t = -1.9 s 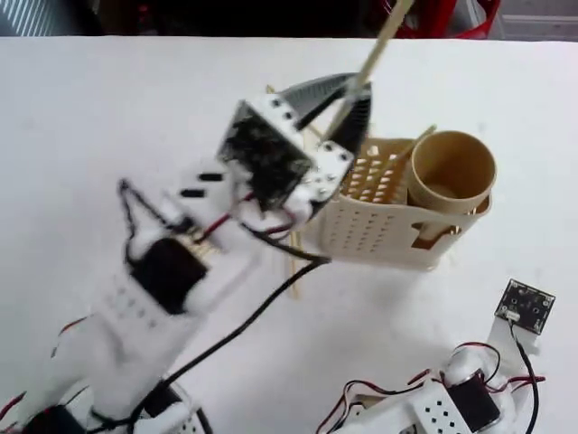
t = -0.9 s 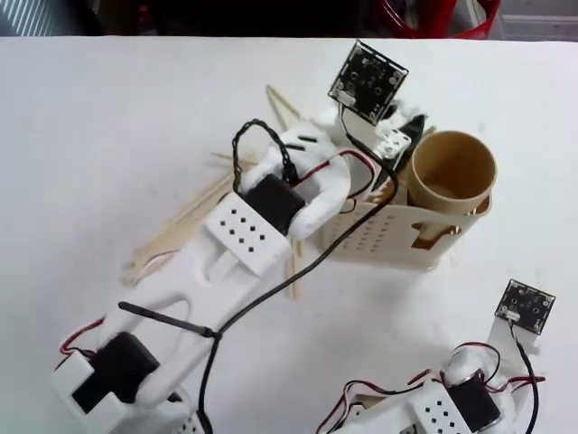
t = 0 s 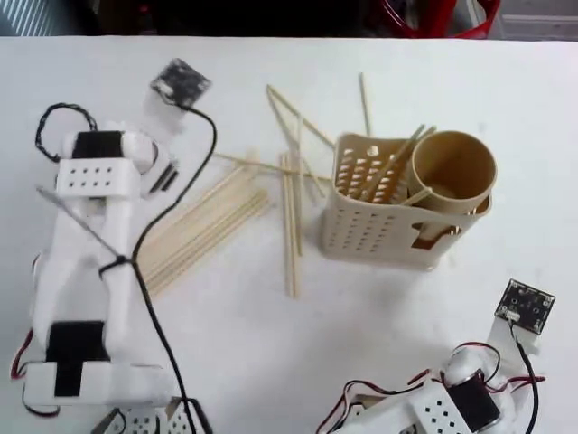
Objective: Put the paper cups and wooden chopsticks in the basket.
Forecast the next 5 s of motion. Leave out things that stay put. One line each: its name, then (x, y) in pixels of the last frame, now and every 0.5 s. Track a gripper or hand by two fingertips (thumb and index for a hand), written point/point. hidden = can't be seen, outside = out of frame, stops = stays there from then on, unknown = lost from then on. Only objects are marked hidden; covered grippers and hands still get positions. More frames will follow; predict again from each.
wooden chopstick: (190, 211) (190, 211) (190, 211) (191, 209) (203, 182) (217, 147) (289, 99) (384, 64) (421, 88) (404, 141) (395, 174)
wooden chopstick: (274, 167) (274, 167) (274, 167) (274, 167) (280, 189) (288, 215) (297, 231) (303, 235) stops
wooden chopstick: (296, 143) (296, 143) (296, 143) (296, 143) (301, 139) (307, 135) hidden hidden (310, 133) stops
wooden chopstick: (300, 185) (300, 185) (300, 185) (300, 185) (308, 191) (319, 198) (324, 201) stops
left gripper: (164, 165)/(182, 181) (188, 184)/(204, 199) (191, 194)/(204, 208) (198, 197)/(204, 204) (205, 175)/(211, 180) (213, 145)/(220, 151) (280, 103)/(289, 108) (373, 73)/(383, 78) (410, 76)/(423, 82) (398, 80)/(416, 88) (353, 101)/(373, 110)

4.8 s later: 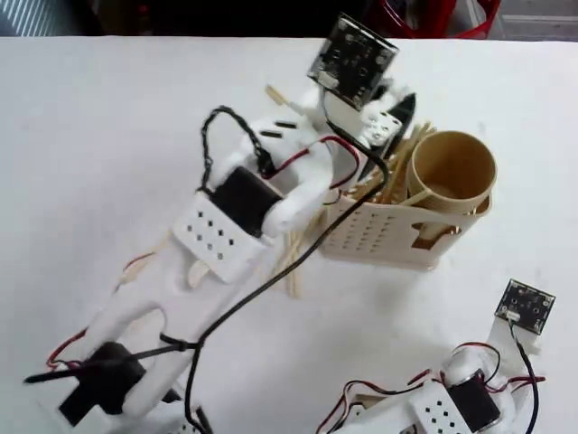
wooden chopstick: (303, 235) (303, 235) (303, 235) (302, 235) (298, 232) (288, 220) (275, 196) (271, 192) (268, 192) (254, 195) (240, 198)
wooden chopstick: (291, 225) (291, 225) (291, 225) (291, 225) (288, 225) (269, 221) (229, 215) (217, 213) stops
wooden chopstick: hidden hidden (213, 248) (213, 248) (213, 248) (210, 258) (197, 297) (191, 291) stops
left gripper: (390, 82)/(412, 91) (297, 128)/(315, 139) (204, 174)/(219, 186) (280, 199)/(294, 209) (289, 206)/(303, 214) (264, 203)/(278, 210) (220, 196)/(232, 202) (212, 191)/(221, 196) (232, 169)/(242, 177) (229, 176)/(239, 183) (226, 183)/(236, 190)

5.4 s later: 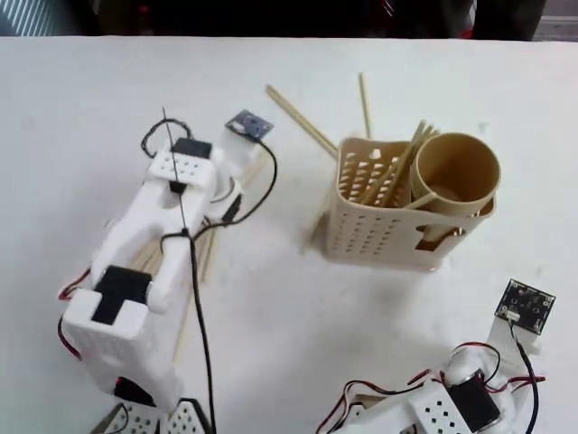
wooden chopstick: (229, 201) (233, 201) (238, 199) (242, 195) (286, 159) (330, 123) (410, 80) (440, 72) (438, 83) (419, 80) (394, 121)
left gripper: (223, 188)/(234, 195) (226, 184)/(239, 195) (234, 187)/(249, 199) (242, 185)/(249, 191) (280, 156)/(288, 162) (319, 126)/(327, 133) (391, 90)/(400, 98) (426, 79)/(435, 87) (420, 94)/(429, 101) (405, 89)/(415, 95) (379, 77)/(392, 81)

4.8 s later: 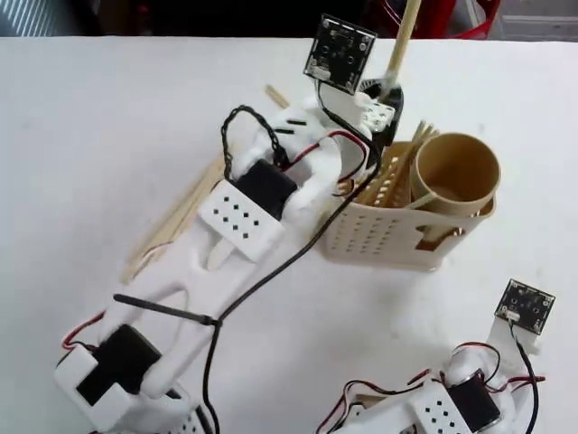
wooden chopstick: (392, 74) (396, 190) (397, 213) stops
wooden chopstick: (217, 213) (217, 213) (217, 213) (217, 213) (217, 213) (217, 213) (217, 213) hidden (215, 249) stops
wooden chopstick: (312, 130) (312, 130) (312, 130) (312, 130) (312, 130) (312, 130) (307, 143) (281, 175) (275, 183) stops
wooden chopstick: (310, 133) (310, 133) (310, 133) (310, 133) (310, 133) (310, 133) (305, 146) (279, 187) (273, 197) stops
left gripper: (384, 82)/(395, 86) (371, 69)/(389, 74) (311, 91)/(329, 96) (238, 122)/(257, 128) (277, 123)/(296, 128) (289, 126)/(303, 134) (287, 137)/(298, 146) (279, 160)/(288, 168) (232, 146)/(242, 155) (182, 102)/(192, 108) (203, 201)/(220, 210)
human hand: outside outside outside outside (245, 412)/(211, 401) (243, 425)/(219, 403) outside outside outside outside outside

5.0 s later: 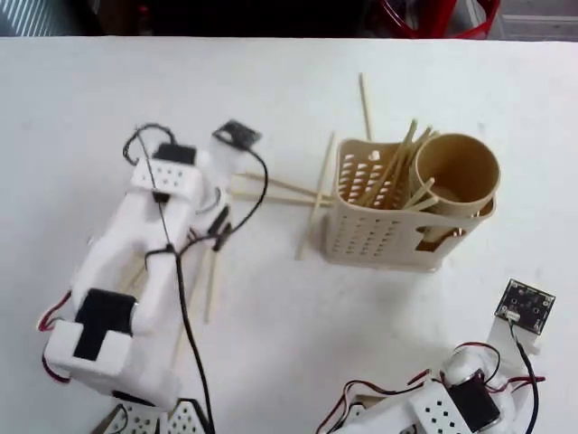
wooden chopstick: (215, 249) (216, 249) (212, 225) (214, 184) (217, 149) (225, 78) (377, 81) (431, 94) (418, 111) (398, 160) (392, 176)
wooden chopstick: (275, 183) (275, 182) (274, 178) (270, 175) (269, 175) (269, 175) hidden (266, 174) stops
wooden chopstick: (273, 198) (273, 197) (273, 187) (273, 158) (278, 142) (272, 169) hidden hidden (273, 175) stops
wooden chopstick: (316, 196) (316, 196) (319, 194) (327, 197) (329, 199) (326, 208) (325, 210) (327, 212) hidden hidden (327, 212)
left gripper: (204, 207)/(222, 217) (202, 237)/(219, 246) (204, 217)/(215, 223) (211, 181)/(218, 185) (212, 149)/(220, 152) (219, 88)/(227, 90) (362, 94)/(371, 99) (411, 110)/(419, 116) (398, 118)/(408, 122) (389, 118)/(405, 118) (249, 125)/(267, 129)

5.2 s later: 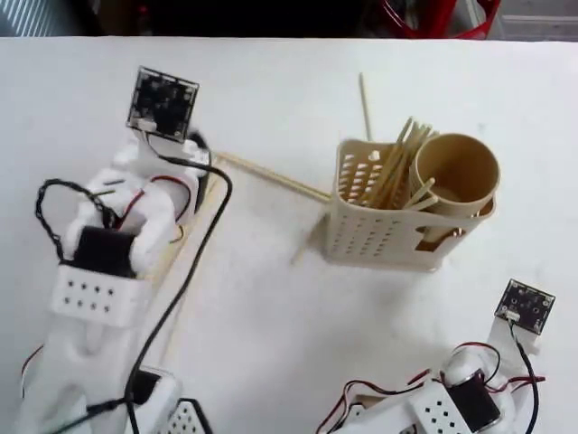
wooden chopstick: (187, 291) (187, 291) (181, 282) (222, 242) (294, 180) (359, 131) (391, 131) (375, 211) (390, 214) stops
left gripper: (180, 129)/(198, 136) (207, 207)/(222, 217) (209, 212)/(219, 219) (254, 175)/(262, 180) (327, 109)/(336, 114) (392, 57)/(403, 61) (428, 61)/(438, 66) (368, 49)/(385, 55) (192, 145)/(209, 158) (166, 174)/(182, 187) (179, 185)/(193, 199)

